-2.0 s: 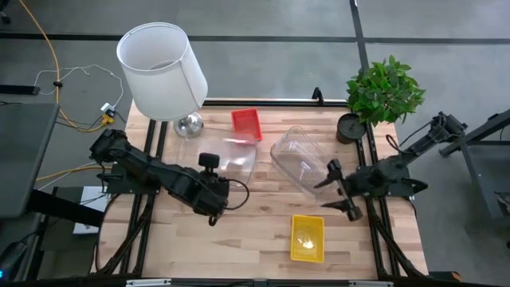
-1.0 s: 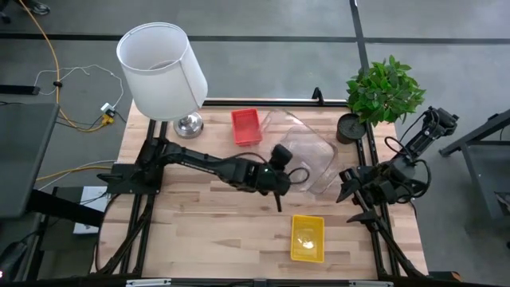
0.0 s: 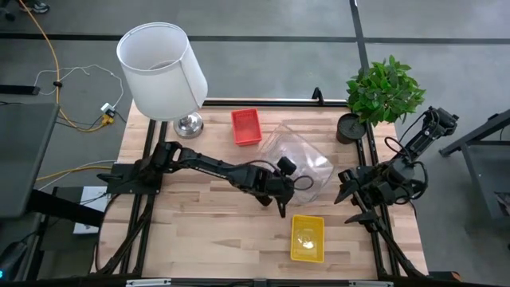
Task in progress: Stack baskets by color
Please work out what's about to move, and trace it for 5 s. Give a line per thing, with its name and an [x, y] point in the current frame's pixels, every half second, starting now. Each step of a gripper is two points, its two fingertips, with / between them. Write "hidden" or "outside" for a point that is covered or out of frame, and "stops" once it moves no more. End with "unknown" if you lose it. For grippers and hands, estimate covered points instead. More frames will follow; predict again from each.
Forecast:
clear plastic basket: [293, 163] [282, 168] [280, 173] [280, 172] [280, 172] [280, 171] [280, 171] [280, 171] [282, 172] [294, 162] [303, 149]
clear plastic basket: [294, 166] [283, 171] [280, 174] [280, 173] [280, 173] [280, 173] [280, 173] [280, 173] [282, 173] [293, 164] [303, 151]
robot's left gripper: [286, 178]/[286, 178] [270, 182]/[270, 182] [266, 191]/[266, 191] [271, 185]/[269, 189] [271, 177]/[267, 190] [257, 186]/[257, 187] [240, 184]/[240, 184] [228, 172]/[228, 172] [228, 175]/[228, 175] stops
robot's right gripper: [346, 222]/[337, 205] [346, 222]/[336, 205] [343, 220]/[334, 202] [343, 220]/[334, 202] [343, 219]/[334, 201] [336, 218]/[328, 200] [316, 209]/[311, 193] [287, 221]/[287, 220] [271, 213]/[271, 213] [284, 188]/[284, 188] [294, 170]/[294, 170]

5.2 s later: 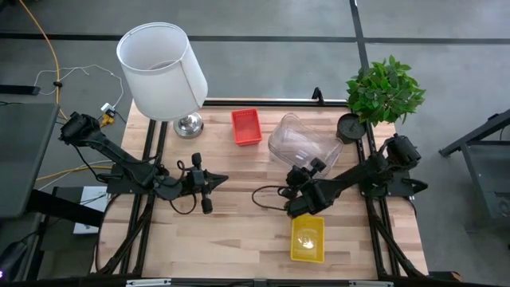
clear plastic basket: [305, 144] [305, 144] [301, 141] [297, 139] [282, 130] [273, 119] stops
clear plastic basket: [304, 147] [304, 147] [300, 144] [296, 141] [282, 132] [273, 122] stops
red basket: [246, 127] [246, 127] [246, 127] [245, 127] [238, 127] stops
yellow basket: [308, 238] [308, 238] [307, 238] [306, 238] [306, 238] [306, 238] [306, 238] [306, 238] [306, 238] [307, 217] [304, 184]
robot's right gripper: [294, 166]/[294, 166] [294, 182]/[294, 182] [320, 195]/[320, 195] [322, 169]/[322, 169] [289, 163]/[289, 163] [265, 149]/[265, 149] [252, 150]/[252, 150] [283, 215]/[283, 215] [300, 234]/[300, 234] [304, 205]/[304, 205] [301, 171]/[301, 171]

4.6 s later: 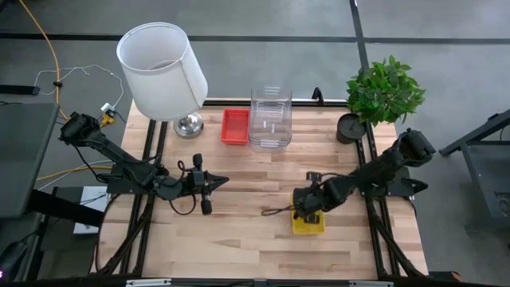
yellow basket: [308, 212] [304, 183] [304, 177] stops
robot's left gripper: [229, 179]/[229, 179] [229, 179]/[229, 179] [229, 179]/[229, 179] [228, 164]/[228, 164] [210, 167]/[210, 167] [203, 166]/[203, 166] [203, 165]/[203, 165] [203, 165]/[203, 165] [203, 165]/[203, 165] [203, 165]/[203, 165] [199, 160]/[199, 160]
robot's right gripper: [303, 199]/[303, 199] [301, 166]/[301, 166] [307, 173]/[307, 173] [304, 180]/[304, 180] [304, 181]/[304, 181] [310, 179]/[310, 179] [324, 171]/[324, 171] [324, 168]/[324, 168] [320, 164]/[320, 164] stops

